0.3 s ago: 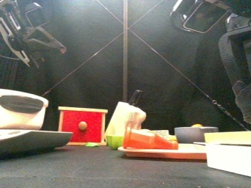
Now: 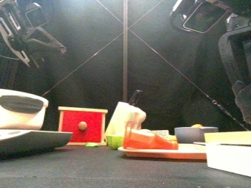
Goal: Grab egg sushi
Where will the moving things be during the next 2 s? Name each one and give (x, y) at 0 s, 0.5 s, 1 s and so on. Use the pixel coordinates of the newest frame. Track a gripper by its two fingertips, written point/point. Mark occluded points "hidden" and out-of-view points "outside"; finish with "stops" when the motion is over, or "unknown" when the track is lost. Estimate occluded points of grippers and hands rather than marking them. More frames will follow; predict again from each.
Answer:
robot's right gripper: (247, 109)/outside (248, 121)/outside (223, 93)/(236, 97) (216, 91)/outside (243, 141)/outside

